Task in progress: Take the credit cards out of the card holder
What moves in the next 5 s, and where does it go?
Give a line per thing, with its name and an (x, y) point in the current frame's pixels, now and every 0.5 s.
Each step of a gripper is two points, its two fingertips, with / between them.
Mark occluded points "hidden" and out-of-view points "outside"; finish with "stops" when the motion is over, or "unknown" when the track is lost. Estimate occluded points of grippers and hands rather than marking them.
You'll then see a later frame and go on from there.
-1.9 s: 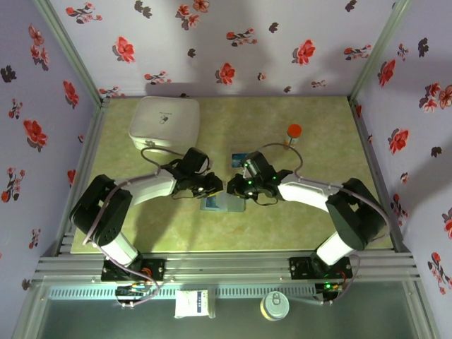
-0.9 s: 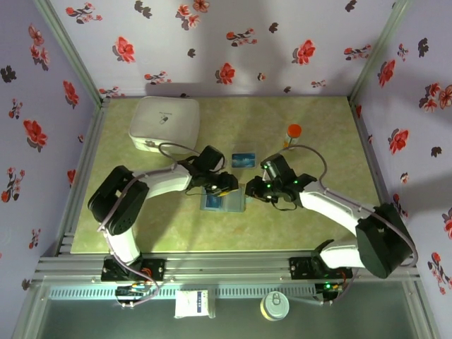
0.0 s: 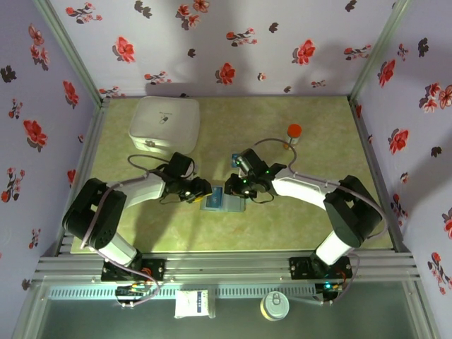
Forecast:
robot's right gripper: (225, 191)/(230, 192) (224, 192)/(229, 193) (220, 192)/(224, 193) (217, 194)/(222, 196) (215, 194)/(219, 195) (216, 195)/(221, 196) (219, 195)/(224, 196) stops

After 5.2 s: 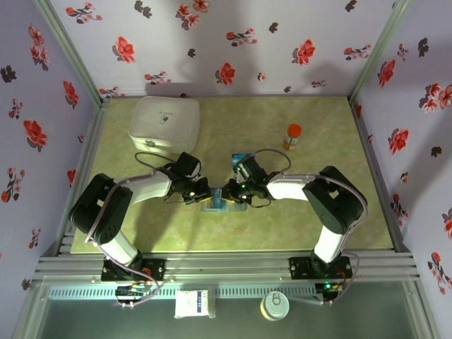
blue credit card: (219, 198) (221, 198) (227, 198) (236, 190) (246, 183) (249, 170) (244, 156) (243, 153) (243, 157) stops
robot's left gripper: (210, 196)/(210, 196) (210, 196)/(210, 196) (210, 196)/(210, 196) (210, 193)/(210, 193) (210, 187)/(210, 187) (208, 188)/(209, 188) (204, 188)/(204, 187) (201, 187)/(201, 187) stops
robot's right gripper: (221, 196)/(224, 197) (221, 195)/(223, 196) (228, 193)/(229, 193) (234, 189)/(235, 189) (245, 180)/(245, 179) (250, 168)/(250, 168) (243, 151)/(243, 150) (241, 150)/(241, 149) (245, 151)/(245, 150) (244, 151)/(244, 148) (241, 153)/(243, 150)

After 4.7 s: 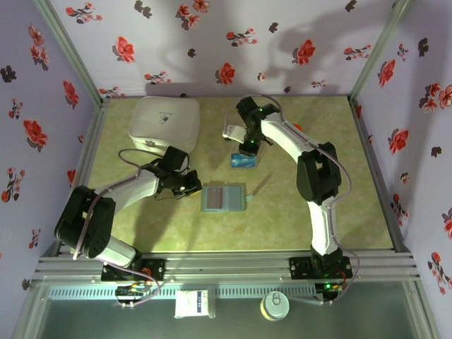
robot's left gripper: (200, 188)/(200, 188) (201, 187)/(201, 187) (201, 191)/(201, 191) (203, 195)/(203, 195) (203, 196)/(203, 196) (203, 197)/(203, 197) (203, 196)/(203, 196) (206, 189)/(206, 189) (211, 192)/(215, 190) (215, 193)/(216, 192) (217, 189)/(220, 188)
robot's right gripper: (244, 153)/(245, 149) (239, 159)/(241, 158) (227, 181)/(228, 182) (218, 188)/(222, 189) (213, 194)/(217, 195) (215, 197)/(218, 198) (218, 196)/(223, 197) (220, 196)/(224, 197) (221, 196)/(225, 197) (221, 196)/(224, 197) (221, 191)/(225, 193)

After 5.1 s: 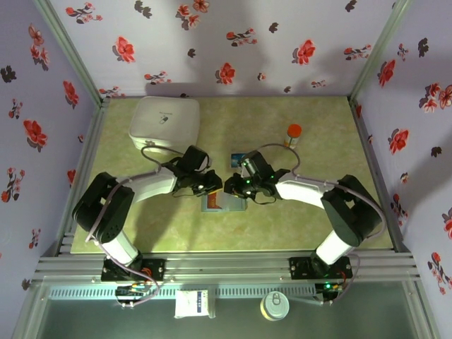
robot's left gripper: (219, 187)/(222, 186) (232, 189)/(236, 187) (235, 193)/(242, 190) (228, 186)/(234, 183) (208, 191)/(210, 190) (207, 192)/(207, 192) (206, 194)/(206, 194) (206, 194)/(206, 194) (206, 194)/(206, 194) (211, 189)/(211, 189) (211, 195)/(211, 195)
robot's right gripper: (224, 189)/(227, 191) (242, 180)/(247, 181) (247, 183)/(252, 185) (240, 186)/(245, 188) (221, 189)/(225, 191) (217, 193)/(221, 194) (217, 194)/(220, 195) (214, 194)/(218, 195) (219, 195)/(223, 196) (218, 190)/(223, 191) (222, 193)/(227, 194)

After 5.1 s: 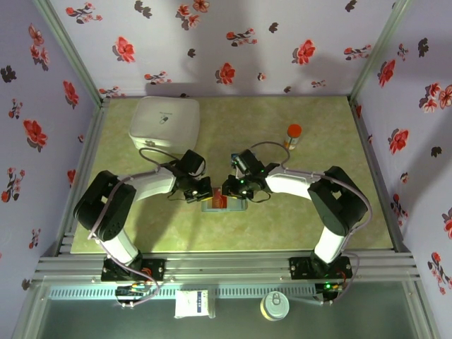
red credit card: (219, 198) (219, 198) (219, 198) (219, 198) (223, 198) (227, 198) (232, 198) (240, 189) (252, 175) (247, 150) (243, 145)
robot's left gripper: (211, 195)/(211, 195) (211, 195)/(211, 195) (211, 195)/(211, 195) (211, 195)/(211, 195) (211, 195)/(211, 195) (211, 195)/(211, 195) (211, 195)/(211, 195) (212, 192)/(212, 192) (210, 192)/(210, 192) (201, 194)/(201, 194) (196, 193)/(196, 193)
robot's right gripper: (222, 193)/(227, 194) (221, 194)/(226, 195) (222, 194)/(226, 195) (223, 194)/(227, 195) (221, 193)/(224, 194) (223, 193)/(225, 194) (233, 192)/(234, 192) (239, 186)/(240, 186) (251, 173)/(252, 173) (247, 146)/(247, 145) (242, 141)/(242, 141)

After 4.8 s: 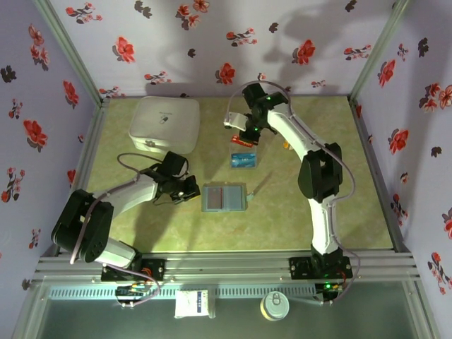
robot's right gripper: (241, 138)/(241, 138) (243, 148)/(243, 147) (244, 137)/(245, 134) (244, 141)/(245, 137) (244, 134)/(246, 130) (248, 137)/(251, 136) (241, 165)/(242, 165) (222, 182)/(225, 183) (213, 193)/(217, 194) (214, 196)/(219, 197) (218, 197)/(223, 198)

